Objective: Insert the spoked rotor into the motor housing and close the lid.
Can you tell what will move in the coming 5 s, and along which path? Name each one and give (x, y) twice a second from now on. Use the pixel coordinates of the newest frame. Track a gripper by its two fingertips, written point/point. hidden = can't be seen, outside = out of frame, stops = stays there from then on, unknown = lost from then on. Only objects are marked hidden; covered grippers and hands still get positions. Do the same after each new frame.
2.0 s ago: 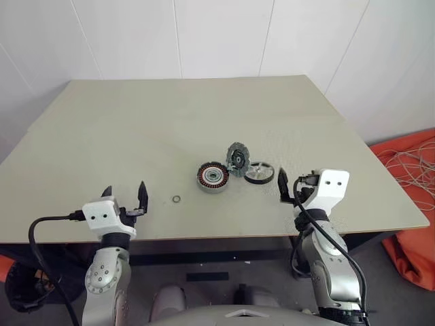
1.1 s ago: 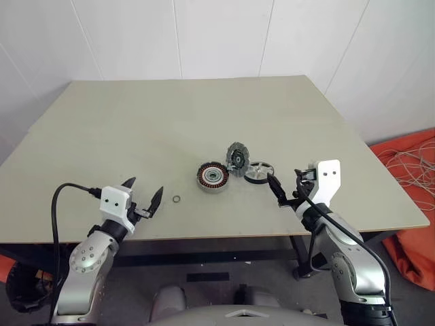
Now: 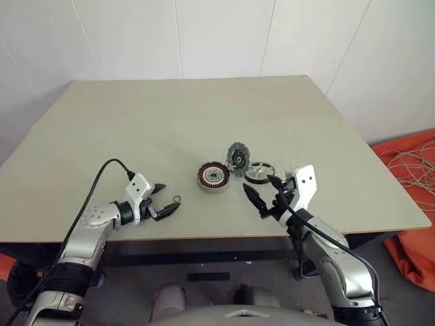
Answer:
small metal ring: (177, 199) (177, 199) (177, 199) (177, 199) (177, 198) (190, 189) (202, 183) (204, 180) (207, 176) (212, 173) (214, 173)
left gripper: (166, 185)/(181, 203) (173, 184)/(186, 203) (176, 190)/(186, 205) (177, 192)/(185, 206) (178, 194)/(182, 200) (190, 184)/(193, 190) (202, 180)/(206, 184) (204, 176)/(208, 182) (207, 171)/(210, 178) (212, 168)/(215, 175) (214, 167)/(217, 173)
right gripper: (243, 183)/(268, 175) (237, 186)/(262, 178) (236, 187)/(261, 179) (234, 189)/(260, 181) (234, 188)/(260, 180) (234, 187)/(260, 180) (235, 187)/(260, 181) (235, 189)/(260, 182) (235, 190)/(260, 183) stops

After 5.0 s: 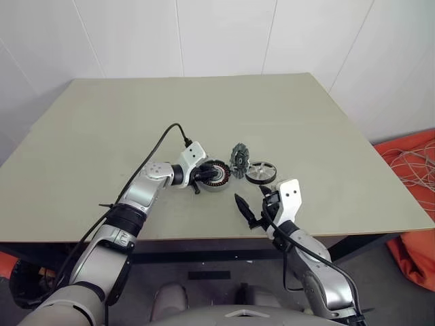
left gripper: (214, 167)/(217, 173) (215, 167)/(221, 175) (211, 157)/(222, 172) (211, 175)/(214, 177) (214, 173)/(217, 175) (215, 174)/(218, 176) (214, 172)/(217, 174) (215, 165)/(218, 167) (215, 166)/(217, 168) (215, 170)/(217, 173) (215, 175)/(217, 177)

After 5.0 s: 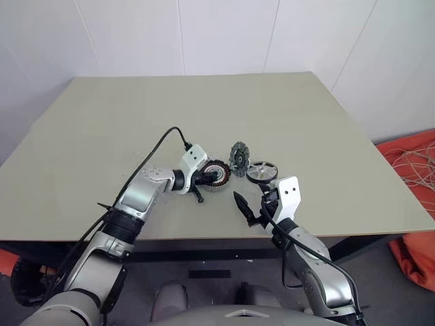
silver spoked rotor: (262, 173) (262, 173) (262, 173) (259, 172) (260, 170) (259, 170) (258, 169) (258, 167) (257, 152) (242, 130) (213, 131)
left gripper: (215, 175)/(217, 177) (215, 143)/(218, 145) (196, 168)/(198, 170) (184, 173)/(186, 175) (182, 175)/(184, 177) (182, 175)/(184, 177) (182, 175)/(184, 177) (183, 174)/(185, 175) (184, 174)/(186, 176) stops
right gripper: (234, 192)/(259, 184) (232, 191)/(257, 183) (240, 196)/(265, 188) (265, 175)/(285, 179) (262, 162)/(271, 175) (262, 160)/(272, 175) (265, 163)/(268, 170) (266, 165)/(268, 169) (267, 150)/(268, 155) (254, 130)/(255, 136) (227, 130)/(228, 134)

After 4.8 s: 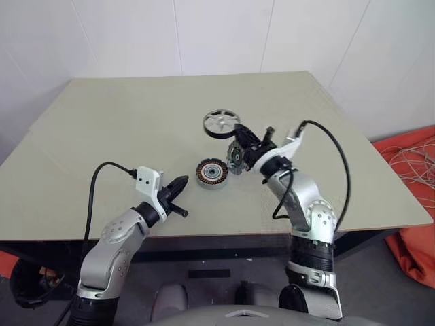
round motor housing with copper coils: (212, 174) (213, 174) (213, 174) (213, 174) (213, 174) (213, 174) (220, 177) (222, 179) stops
gray motor lid: (237, 157) (237, 157) (237, 157) (237, 157) (237, 157) (238, 157) (245, 158) (247, 160) (252, 164) stops
silver spoked rotor: (222, 124) (201, 140) (205, 152) (209, 161) (210, 165) (212, 168) (219, 171) (222, 173) stops
right gripper: (235, 124)/(235, 129) (215, 138)/(216, 143) (217, 149)/(218, 154) (221, 159)/(222, 164) (221, 162)/(222, 166) (221, 157)/(223, 171) (229, 157)/(230, 174) (230, 161)/(232, 177) (228, 166)/(232, 183) (229, 168)/(232, 184) (234, 172)/(238, 186)

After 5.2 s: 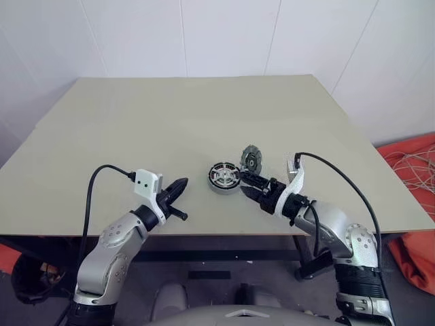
gray motor lid: (251, 162) (251, 162) (251, 162) (251, 162) (256, 164) (256, 167) (254, 166) (254, 166) (255, 166) (257, 167) (258, 168)
left gripper: (186, 178)/(188, 179) (187, 178)/(189, 179) (188, 179)/(190, 180) (190, 181)/(192, 183) (193, 183)/(195, 185) (193, 184)/(195, 186) (192, 179)/(194, 181) (206, 164)/(208, 166) (224, 164)/(226, 166) (229, 163)/(231, 165) (231, 171)/(234, 173)
right gripper: (237, 174)/(241, 187) (228, 183)/(229, 185) (212, 173)/(213, 171) (213, 175)/(215, 173) (216, 170)/(218, 167) (213, 174)/(215, 171) (199, 147)/(201, 144) (201, 133)/(203, 130) (218, 147)/(220, 144) (223, 156)/(225, 154) (223, 155)/(225, 153)

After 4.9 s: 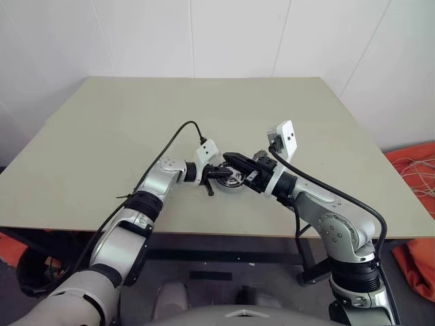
gray motor lid: (258, 168) (259, 168) (259, 168) (259, 168) (258, 168) (258, 168) (258, 167) (254, 166) (237, 170) (224, 174) (224, 173)
left gripper: (230, 170)/(233, 173) (233, 171)/(236, 174) (236, 172)/(239, 174) (235, 166)/(238, 168) (228, 163)/(230, 165) (213, 170)/(215, 173) (211, 173)/(213, 175) (210, 176)/(212, 179) stops
right gripper: (223, 156)/(225, 153) (222, 155)/(224, 152) (220, 154)/(222, 152) (219, 154)/(221, 151) (222, 153)/(224, 150) (254, 143)/(256, 141) (277, 165)/(279, 163) (261, 170)/(263, 167) (238, 170)/(240, 168) (220, 170)/(223, 166) (215, 172)/(226, 163)

